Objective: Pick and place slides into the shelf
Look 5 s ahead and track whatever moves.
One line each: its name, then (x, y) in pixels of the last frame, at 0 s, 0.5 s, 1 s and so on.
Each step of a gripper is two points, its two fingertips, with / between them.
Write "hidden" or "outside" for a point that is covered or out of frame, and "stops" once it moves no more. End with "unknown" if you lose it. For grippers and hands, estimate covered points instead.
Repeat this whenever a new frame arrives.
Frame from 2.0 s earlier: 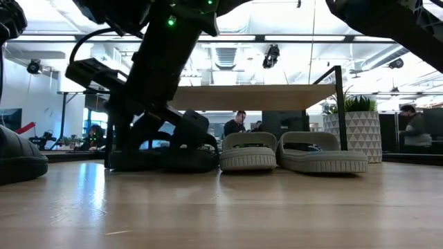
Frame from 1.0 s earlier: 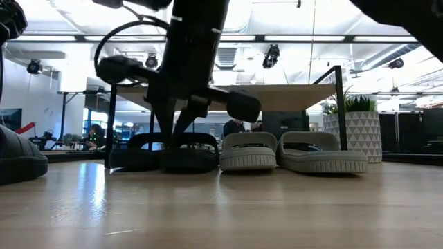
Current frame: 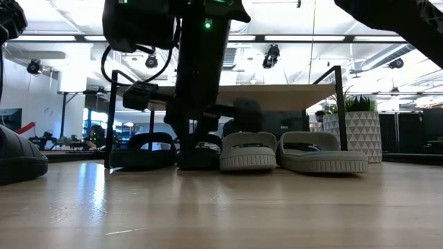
right gripper: (187, 155)/(191, 155) (155, 121)/(159, 121) (115, 133)/(119, 134) (107, 155)/(111, 156) (119, 162)/(124, 163) (153, 162)/(159, 162) (194, 160)/(199, 160) (104, 131)/(109, 132) (96, 119)/(102, 121) (193, 98)/(198, 100) (238, 119)/(242, 119)

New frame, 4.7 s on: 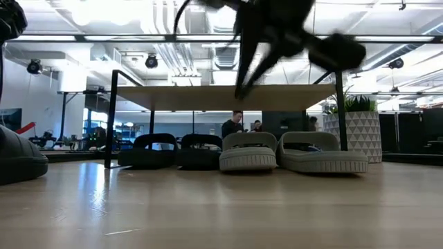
beige slide: (320, 154) (320, 154) (320, 154) (320, 154) (320, 154) (320, 154) (320, 154) (318, 154) (314, 154) (306, 152) (301, 151)
right gripper: (237, 98)/(242, 99) (239, 132)/(243, 133) (246, 155)/(250, 155) (247, 159)/(252, 159) (265, 156)/(270, 156) (298, 154)/(304, 154) (331, 151)/(337, 152) (343, 163)/(349, 164) (338, 164)/(345, 166) (311, 152)/(316, 153) (256, 119)/(260, 120)

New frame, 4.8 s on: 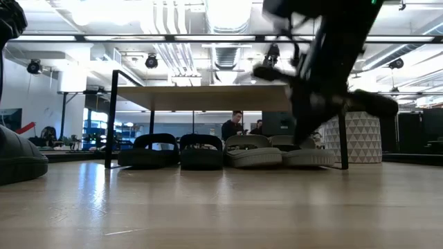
right gripper: (294, 145)/(298, 145) (199, 80)/(203, 81) (104, 16)/(108, 18) (56, 23)/(81, 31) (38, 20)/(92, 42) (65, 12)/(115, 43) (117, 33)/(162, 52) (169, 53)/(208, 61) (221, 45)/(263, 51) (237, 62)/(279, 64) (241, 70)/(283, 70)

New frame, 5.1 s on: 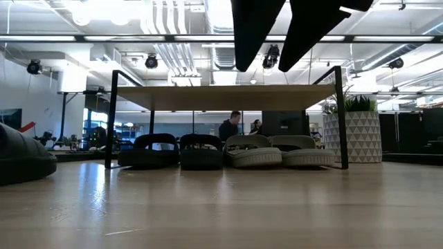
black thick-soled slide: hidden hidden hidden (159, 10) (172, 33) (181, 54) (185, 68) (193, 73) (198, 74) (201, 74) (202, 74)
left gripper: outside outside outside outside outside (190, 47)/(190, 55) (192, 59)/(192, 68) (200, 65)/(200, 72) (207, 66)/(207, 74) (210, 66)/(209, 75) (206, 64)/(203, 74)

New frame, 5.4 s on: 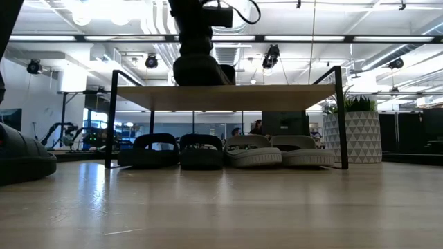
left gripper: (206, 59)/(202, 71) (204, 61)/(201, 72) (204, 56)/(199, 66) (202, 46)/(197, 50) (186, 32)/(182, 34) (155, 31)/(151, 32) (124, 29)/(120, 30) (81, 33)/(70, 33) (43, 42)/(22, 40) outside outside
right gripper: outside outside outside (200, 39)/(203, 43) (195, 55)/(199, 58) (203, 50)/(207, 53) (211, 45)/(214, 48) (215, 42)/(219, 45) outside outside outside

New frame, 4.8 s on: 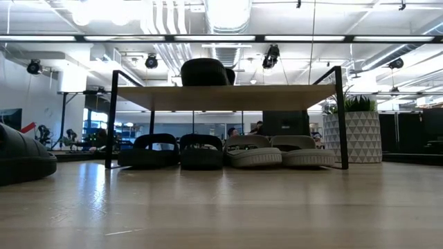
black thick-soled slide: (20, 156) (22, 156) (25, 156) (39, 107) (110, 24) (212, 24) (257, 57) (264, 68) (261, 69) (264, 73) (263, 73)
left gripper: outside outside outside (31, 78)/(26, 95) (55, 7)/(50, 24) outside (253, 49)/(253, 57) (260, 60)/(260, 68) (256, 62)/(256, 70) (258, 62)/(249, 72) (260, 61)/(253, 65)

